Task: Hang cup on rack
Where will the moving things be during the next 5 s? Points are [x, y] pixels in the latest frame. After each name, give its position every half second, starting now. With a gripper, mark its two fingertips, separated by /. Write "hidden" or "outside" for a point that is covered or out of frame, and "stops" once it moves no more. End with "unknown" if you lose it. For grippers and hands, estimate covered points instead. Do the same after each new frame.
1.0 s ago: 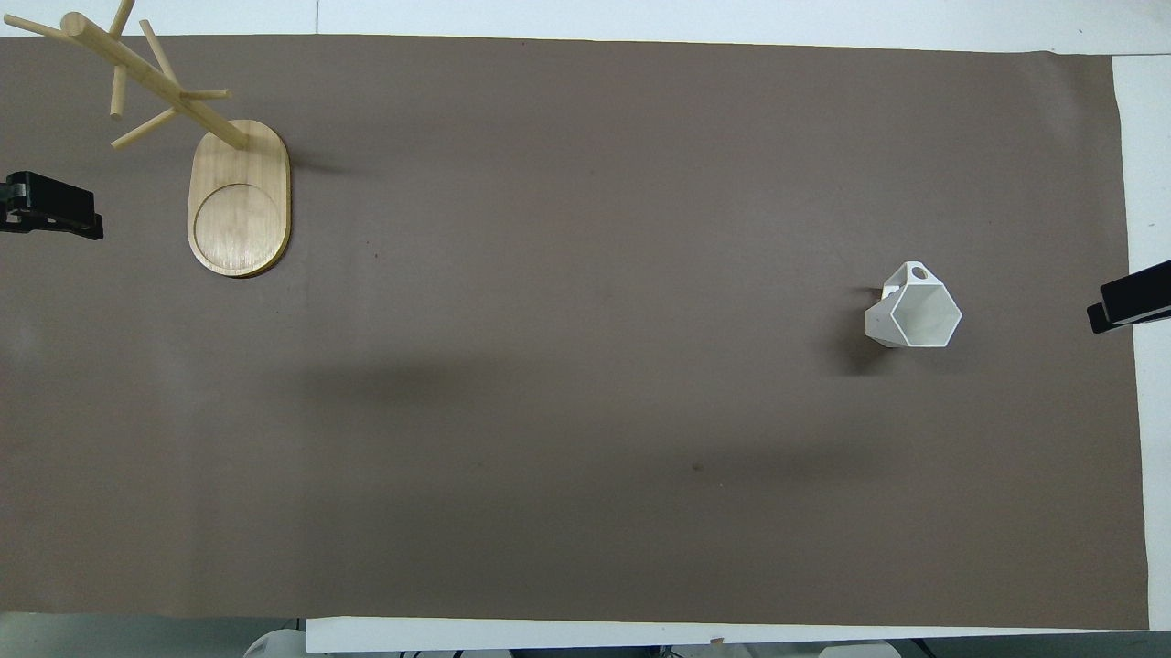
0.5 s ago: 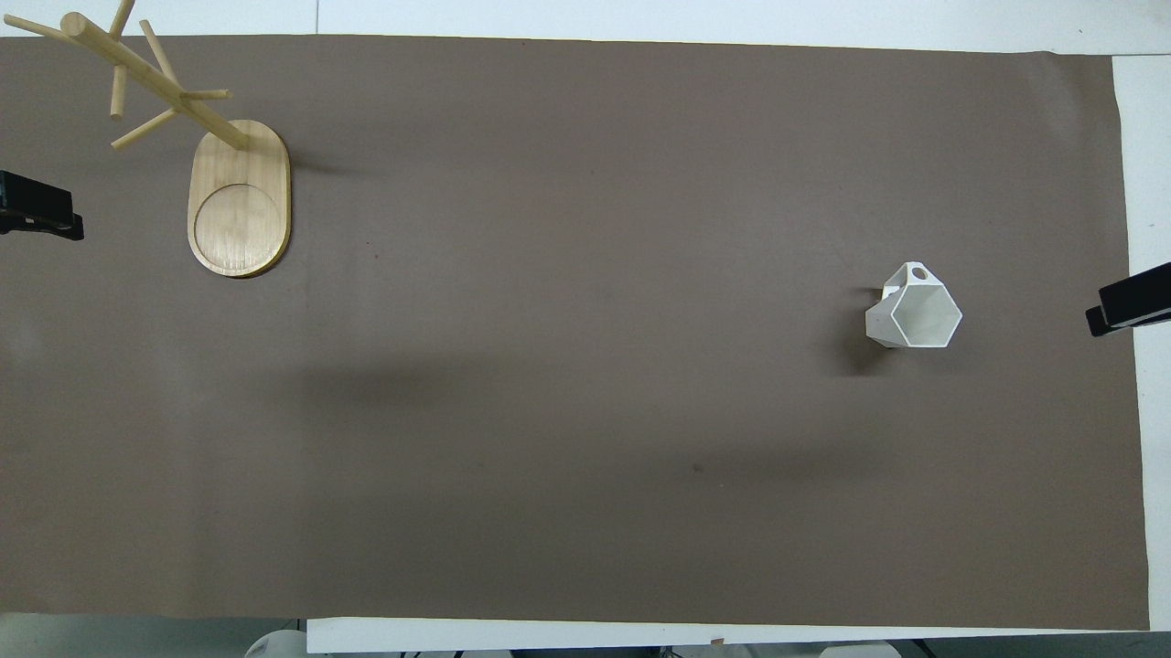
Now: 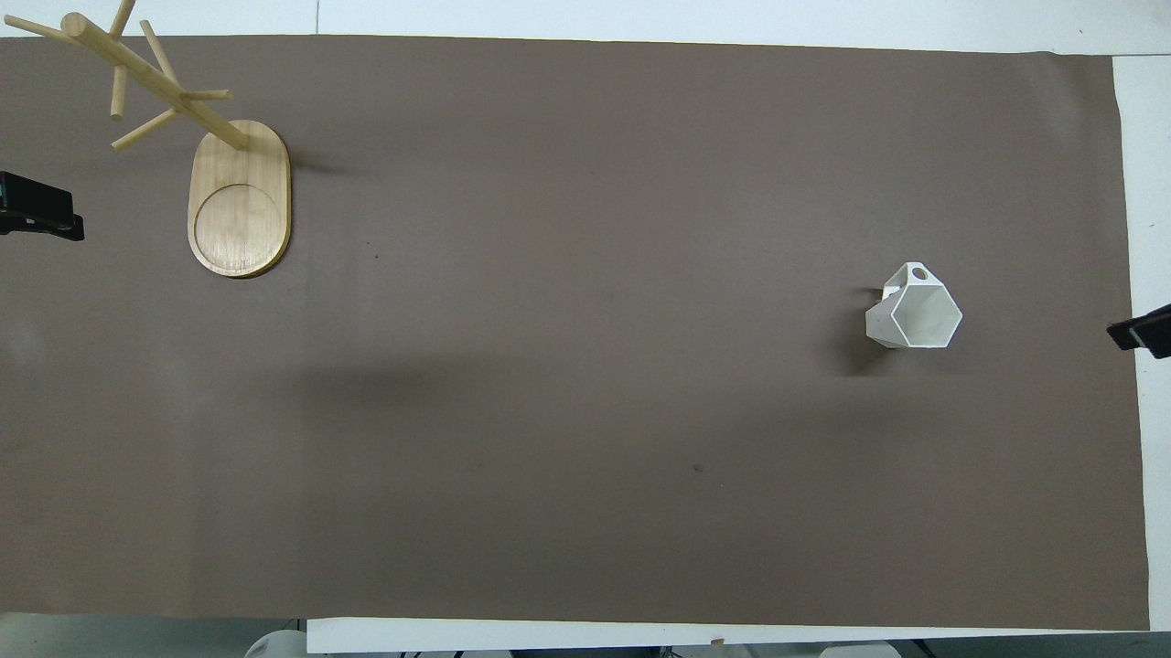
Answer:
white hexagonal cup: [913, 309] [913, 309] [913, 309] [913, 309] [913, 309] [913, 309] [912, 312] [854, 288] [684, 242] [594, 238] [574, 244]
robot's left gripper: [67, 227]/outside [67, 227]/outside [67, 227]/outside [67, 227]/outside [68, 227]/outside [69, 227]/outside [72, 229]/outside [81, 236]/outside [211, 196]/[115, 211] [491, 214]/[405, 244] [586, 238]/[509, 264]
robot's right gripper: outside/[1122, 333] [1150, 266]/[1137, 337] [1038, 254]/[1041, 321] [959, 290]/[962, 355] [921, 288]/[924, 353] [905, 286]/[909, 352] [887, 292]/[892, 356] [825, 279]/[833, 333] [650, 224]/[651, 282] [576, 226]/[569, 285] [564, 229]/[555, 289]

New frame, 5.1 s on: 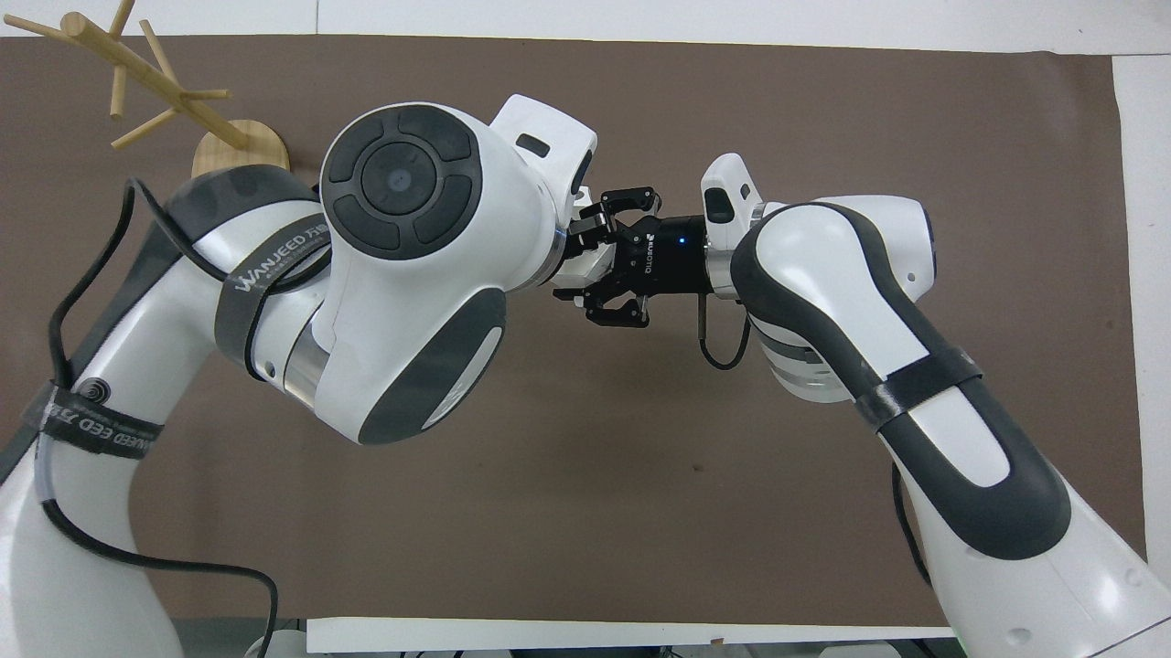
white hexagonal cup: [574, 245] [574, 245] [573, 238] [556, 189] [521, 129] [393, 75] [318, 88] [281, 106] [272, 116] [250, 117] [231, 122]
robot's left gripper: [581, 242]/[506, 267] [563, 266]/[530, 276] [549, 263]/[540, 266] [535, 237]/[532, 238] [489, 150]/[487, 152] [372, 114]/[371, 116] [291, 125]/[290, 127] [277, 136]/[276, 138] [268, 148]/[267, 150] [245, 150]/[244, 153] [206, 145]/[192, 177]
robot's right gripper: [564, 229]/[555, 289] [563, 231]/[555, 291] [567, 224]/[557, 290] [599, 199]/[587, 277] [813, 223]/[815, 296] [1039, 213]/[1025, 287] [1124, 214]/[1087, 282] [1124, 214]/[1087, 282] [1140, 223]/[1093, 285] [1100, 225]/[1063, 284] outside/[1096, 275]

